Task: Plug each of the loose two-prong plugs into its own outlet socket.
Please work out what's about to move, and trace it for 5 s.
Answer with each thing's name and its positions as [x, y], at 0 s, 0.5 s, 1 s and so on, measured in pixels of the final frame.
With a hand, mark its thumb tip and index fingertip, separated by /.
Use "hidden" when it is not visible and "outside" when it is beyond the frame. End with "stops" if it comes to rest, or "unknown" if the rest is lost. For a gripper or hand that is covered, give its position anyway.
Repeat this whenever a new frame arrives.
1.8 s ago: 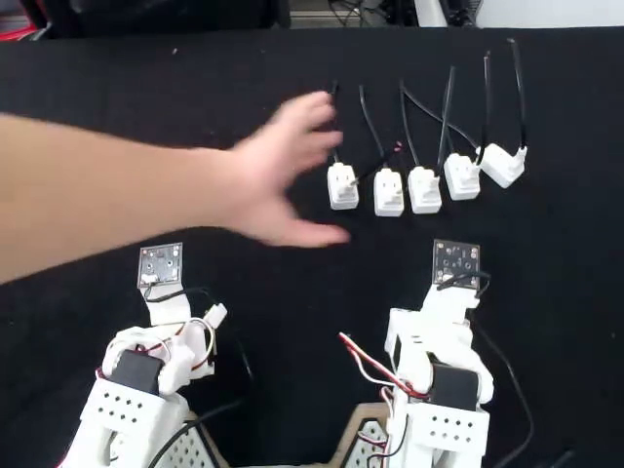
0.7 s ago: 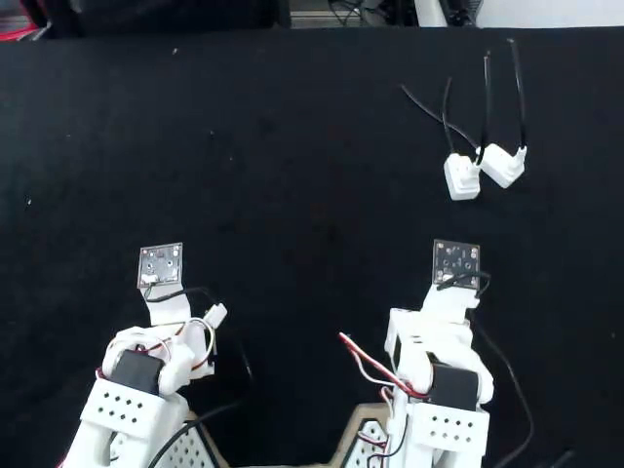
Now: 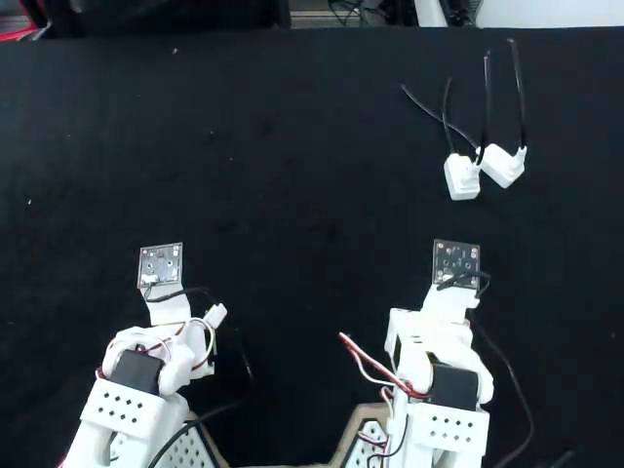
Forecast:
white outlet socket with black cord: [460, 175] [460, 175] [460, 175] [460, 175] [460, 175] [460, 175] [460, 175] [460, 175] [464, 173] [460, 142] hidden
white outlet socket with black cord: [498, 164] [498, 164] [498, 164] [498, 164] [498, 164] [498, 164] [498, 164] [498, 164] [498, 164] [485, 139] hidden
white two-prong plug with black cord: [475, 168] [475, 168] [475, 168] [475, 168] [475, 168] [475, 168] [475, 168] [475, 168] [479, 169] [472, 139] hidden
white two-prong plug with black cord: [520, 154] [520, 154] [520, 154] [520, 154] [520, 154] [520, 154] [520, 154] [520, 154] [520, 154] [502, 132] hidden
hand on the right: outside outside outside outside outside outside outside outside [505, 158]/[538, 121] [497, 132]/[522, 112] outside

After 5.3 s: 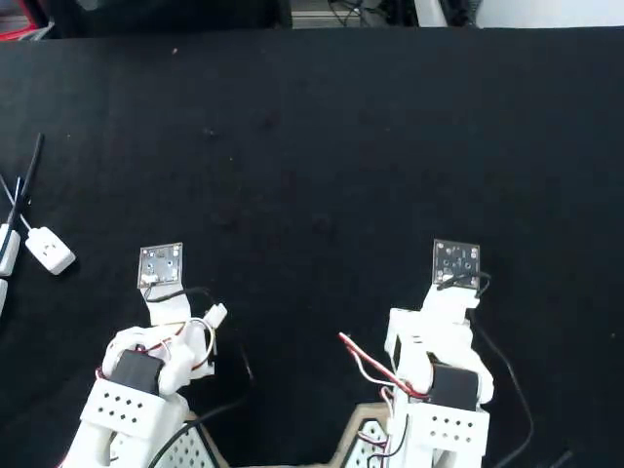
white outlet socket with black cord: [48, 248] [48, 248] [48, 248] [48, 248] [48, 248] [48, 248] [52, 246] [53, 246] [53, 246] [48, 265] [47, 283]
white outlet socket with black cord: [1, 295] [1, 295] [1, 295] [2, 295] [8, 296] [18, 297] [23, 290] [23, 293] [23, 296] [19, 313] [16, 332]
white two-prong plug with black cord: hidden hidden hidden hidden hidden hidden [78, 275] [54, 234] [49, 198] [58, 203] [54, 214]
white two-prong plug with black cord: hidden hidden hidden hidden hidden hidden hidden hidden [41, 203] [43, 211] [38, 221]
white two-prong plug with black cord: hidden hidden hidden hidden hidden hidden hidden hidden [24, 197] [27, 211] [21, 221]
hand on the right: outside outside outside outside outside [14, 278]/[30, 273] [55, 276]/[81, 273] [31, 231]/[50, 225] [17, 203]/[40, 185] [23, 229]/[52, 217] [24, 243]/[54, 236]

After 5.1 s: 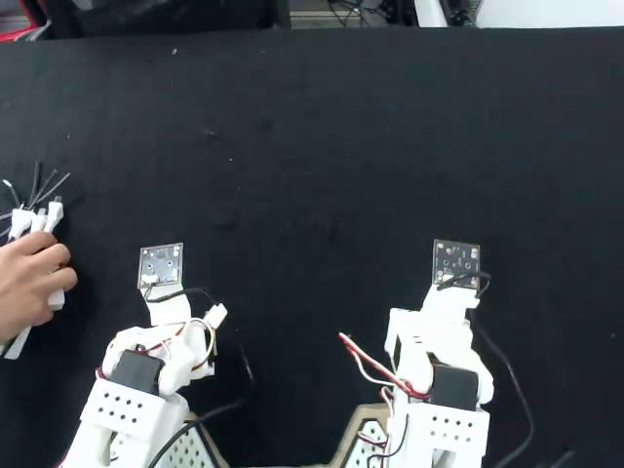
white outlet socket with black cord: [47, 287] hidden hidden hidden [54, 281] [58, 271] stops
white outlet socket with black cord: [16, 335] hidden hidden hidden [1, 343] [3, 349] stops
white two-prong plug with black cord: [19, 223] [21, 222] [21, 219] [19, 213] [17, 208] [15, 212] stops
hand on the right: [24, 246]/[55, 239] [23, 248]/[53, 241] [21, 244]/[51, 237] [20, 230]/[50, 224] [16, 219]/[43, 212] [4, 220]/[16, 205] [7, 229]/[24, 212] [4, 264]/[12, 242] [2, 285]/[5, 260] outside outside

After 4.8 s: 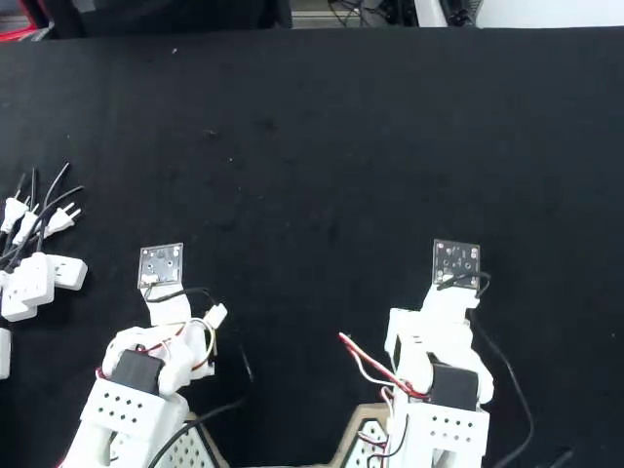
white outlet socket with black cord: [58, 271] [58, 271] [58, 271] [58, 271] [84, 271] [118, 254] [147, 236] [153, 235] stops
white outlet socket with black cord: [19, 292] [19, 292] [19, 292] [19, 292] hidden [62, 317] [65, 316] [49, 319] stops
white outlet socket with black cord: [2, 352] [2, 351] [3, 351] [3, 351] [8, 372] hidden [81, 354] [78, 346] stops
white outlet socket with black cord: [37, 276] [36, 275] [35, 275] hidden [51, 283] [85, 282] [100, 288] [94, 299] stops
white outlet socket with black cord: [3, 285] [3, 285] [3, 285] hidden hidden [26, 327] [54, 324] hidden hidden hidden hidden
white two-prong plug with black cord: [58, 221] [58, 221] [58, 221] [58, 221] [68, 222] [110, 219] [113, 216] stops
white two-prong plug with black cord: [27, 225] [27, 225] [27, 225] [27, 225] [42, 234] [85, 236] [94, 237] stops
white two-prong plug with black cord: [13, 214] [13, 214] [13, 214] [13, 214] [28, 216] [80, 213] [88, 201] stops
white two-prong plug with black cord: hidden hidden [67, 236] [86, 248] [84, 225] [121, 218] [126, 217] stops
hand on the right: outside outside outside [54, 249]/[83, 248] [60, 285]/[99, 271] [63, 330]/[107, 315] outside outside outside outside outside
hand on the left: outside outside outside outside outside [14, 300]/[43, 258] [51, 316]/[69, 265] [71, 291]/[73, 233] outside outside outside

